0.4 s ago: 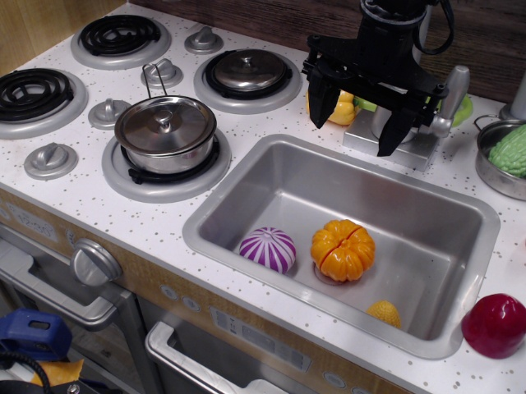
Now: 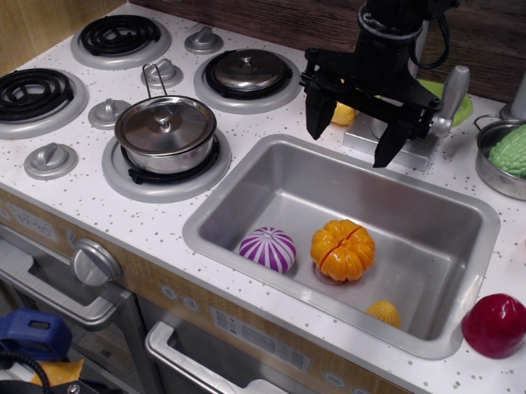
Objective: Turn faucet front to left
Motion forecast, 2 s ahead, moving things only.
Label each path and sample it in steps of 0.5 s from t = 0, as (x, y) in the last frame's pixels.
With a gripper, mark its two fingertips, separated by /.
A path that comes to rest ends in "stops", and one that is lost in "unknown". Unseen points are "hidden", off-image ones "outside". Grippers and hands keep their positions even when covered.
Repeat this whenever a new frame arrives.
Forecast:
silver faucet spout: (399, 43) (399, 43) (399, 43) (388, 39) (376, 34)
black robot gripper: (315, 139)/(378, 167) (355, 143)/(422, 172) (385, 120)/(449, 151) (372, 100)/(431, 134) (355, 85)/(408, 119)

